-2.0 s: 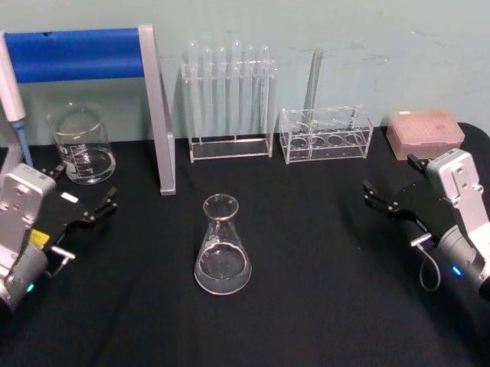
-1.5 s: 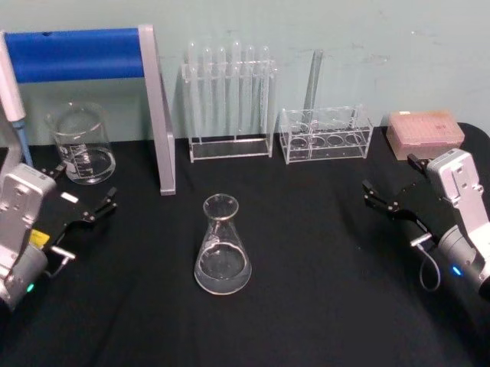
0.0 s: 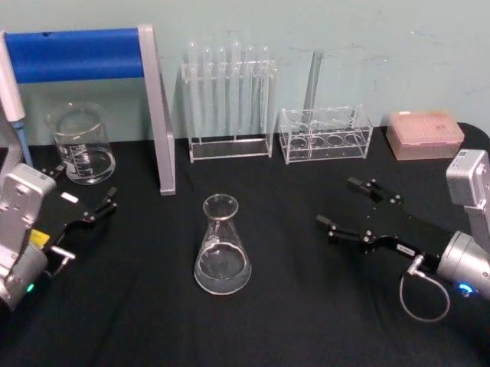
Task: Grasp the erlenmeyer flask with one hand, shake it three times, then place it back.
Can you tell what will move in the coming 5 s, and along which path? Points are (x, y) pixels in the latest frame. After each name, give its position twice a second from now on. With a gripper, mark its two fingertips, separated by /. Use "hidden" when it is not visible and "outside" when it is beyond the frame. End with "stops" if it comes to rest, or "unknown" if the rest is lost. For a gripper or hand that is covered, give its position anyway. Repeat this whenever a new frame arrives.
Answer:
glass erlenmeyer flask: (222, 249) (222, 249) (222, 249) (222, 249) (222, 249) (222, 249) (222, 249) (224, 246) (232, 231) (240, 216) (253, 203)
robot's right gripper: (321, 217)/(352, 182) (288, 249)/(308, 208) (254, 251)/(271, 208) (236, 249)/(252, 205) (217, 240)/(233, 198) (207, 237)/(222, 195) (203, 236)/(219, 194) (204, 231)/(217, 198) (208, 223)/(215, 205) (217, 204)/(226, 186) (246, 169)/(259, 153)

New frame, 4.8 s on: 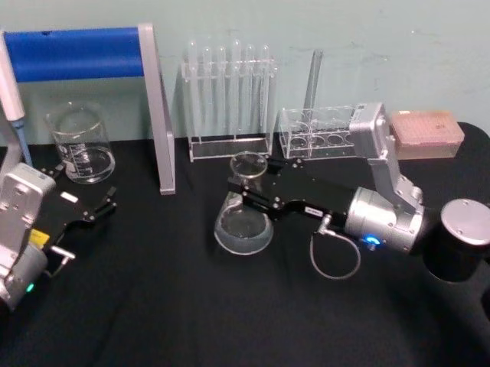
glass erlenmeyer flask: (245, 207) (264, 196) (283, 185) (283, 187) (251, 224) (226, 270) (212, 297) (236, 226) (283, 174) (265, 199) (232, 241)
robot's right gripper: (232, 180)/(243, 163) (269, 154)/(285, 139) (277, 152)/(294, 138) (274, 153)/(291, 140) (240, 192)/(253, 173) (206, 251)/(213, 225) (199, 277)/(203, 249) (217, 202)/(228, 182) (278, 136)/(296, 125) (275, 137)/(293, 126) (212, 195)/(225, 174)

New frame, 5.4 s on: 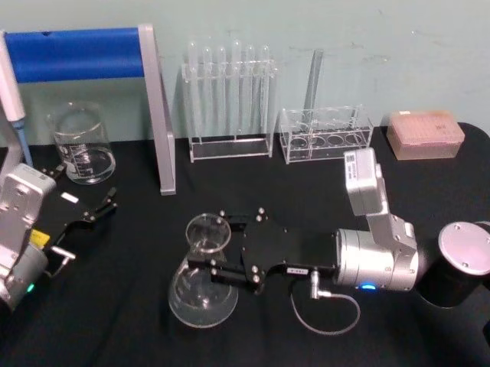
glass erlenmeyer flask: (204, 274) (206, 269) (250, 191) (293, 162) (274, 174) (236, 213) (212, 260) (212, 263) (223, 231) (265, 179) (291, 160)
robot's right gripper: (191, 249)/(197, 221) (191, 253)/(196, 225) (236, 161)/(252, 145) (286, 127)/(307, 119) (271, 134)/(290, 124) (221, 178)/(236, 160) (198, 243)/(203, 216) (197, 264)/(200, 235) (210, 201)/(221, 180) (258, 141)/(276, 130) (289, 123)/(309, 116)

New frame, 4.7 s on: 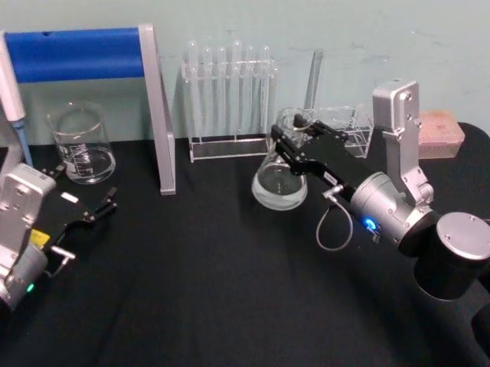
glass erlenmeyer flask: (284, 163) (296, 158) (272, 172) (244, 197) (238, 204) (238, 206) (238, 220) (237, 232) (236, 236) (236, 240) (237, 244)
robot's right gripper: (277, 128)/(296, 119) (291, 123)/(311, 116) (263, 139)/(281, 127) (233, 167)/(248, 150) (226, 176)/(239, 157) (226, 177)/(239, 159) (223, 191)/(236, 173) (224, 205)/(237, 187) (225, 209)/(237, 191) (224, 214)/(236, 196) (224, 218)/(236, 201)

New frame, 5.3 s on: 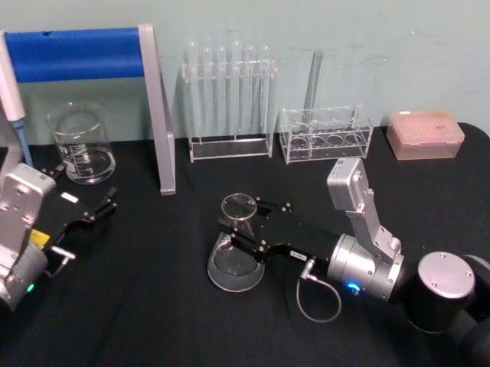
robot's right gripper: (224, 220)/(236, 202) (223, 220)/(236, 203) (218, 227)/(241, 195) (216, 231)/(244, 193) (233, 242)/(258, 201) (266, 249)/(290, 208) (294, 196)/(329, 165) (309, 147)/(354, 125) (317, 154)/(361, 135) (316, 167)/(359, 147) (316, 169)/(359, 149)

